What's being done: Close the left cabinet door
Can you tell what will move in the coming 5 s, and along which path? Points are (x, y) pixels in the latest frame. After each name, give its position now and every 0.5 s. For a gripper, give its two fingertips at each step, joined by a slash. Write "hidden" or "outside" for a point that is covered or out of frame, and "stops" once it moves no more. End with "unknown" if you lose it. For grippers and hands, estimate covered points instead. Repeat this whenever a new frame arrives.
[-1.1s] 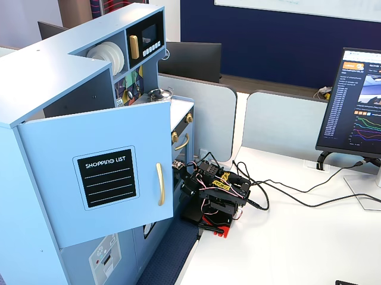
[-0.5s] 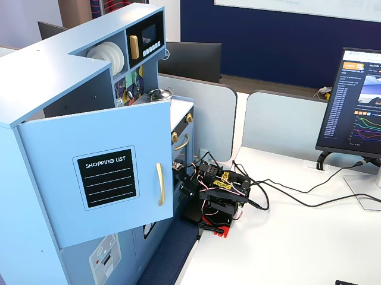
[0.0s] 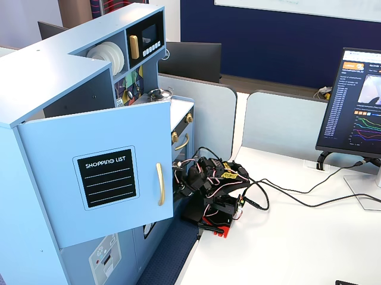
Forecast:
light blue cabinet door with shopping list: (103, 171) (103, 171) (103, 171) (103, 171) (102, 169) (92, 159) (81, 154) (76, 153) stops
black robot gripper: (168, 200)/(171, 202) (169, 188)/(176, 194) (180, 179)/(190, 184) (183, 201)/(193, 205) (171, 201)/(180, 205) (142, 182)/(147, 187) (125, 167)/(127, 172) (126, 166)/(127, 171) (144, 172)/(144, 177) (161, 182)/(161, 186) (174, 198)/(175, 199)

